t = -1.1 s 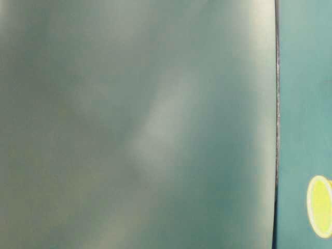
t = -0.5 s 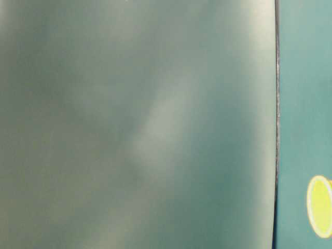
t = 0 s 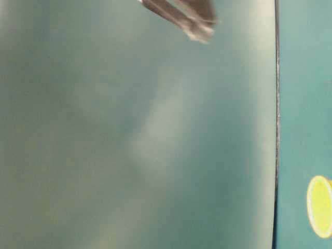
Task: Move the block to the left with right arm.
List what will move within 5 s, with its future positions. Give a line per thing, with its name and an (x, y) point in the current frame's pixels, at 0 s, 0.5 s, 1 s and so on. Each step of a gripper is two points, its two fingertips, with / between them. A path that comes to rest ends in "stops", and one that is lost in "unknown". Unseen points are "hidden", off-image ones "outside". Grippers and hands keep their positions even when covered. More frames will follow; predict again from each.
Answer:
orange block: hidden hidden hidden hidden hidden (268, 51) (190, 134) (169, 234) hidden hidden hidden
black robot gripper: (206, 40)/(213, 25) (311, 43)/(312, 24) (331, 55)/(331, 42) outside outside (267, 59)/(275, 55) (184, 142)/(190, 139) (161, 247)/(167, 246) outside outside outside

